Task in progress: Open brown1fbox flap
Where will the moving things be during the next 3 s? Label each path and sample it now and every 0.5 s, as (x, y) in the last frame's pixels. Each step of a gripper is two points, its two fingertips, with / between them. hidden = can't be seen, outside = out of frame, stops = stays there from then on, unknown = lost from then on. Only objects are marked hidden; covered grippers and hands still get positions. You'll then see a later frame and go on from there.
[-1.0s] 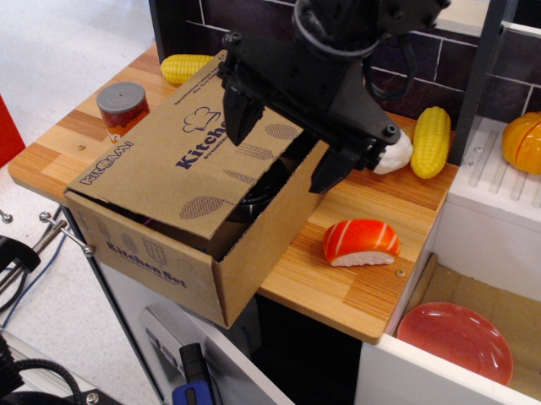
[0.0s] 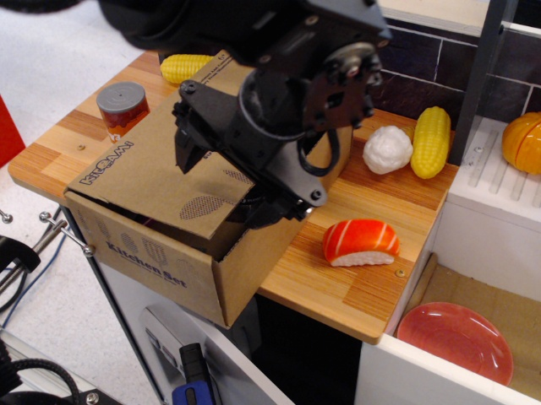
brown cardboard box flap: (200, 148) (198, 143) (194, 136) (174, 101) (150, 73) (124, 52) (108, 57)
black robot gripper: (183, 172)/(249, 225) (169, 155)/(223, 216) (163, 132)/(210, 208) (130, 70)/(165, 140) (89, 8)/(114, 73) (34, 0)/(52, 32) outside

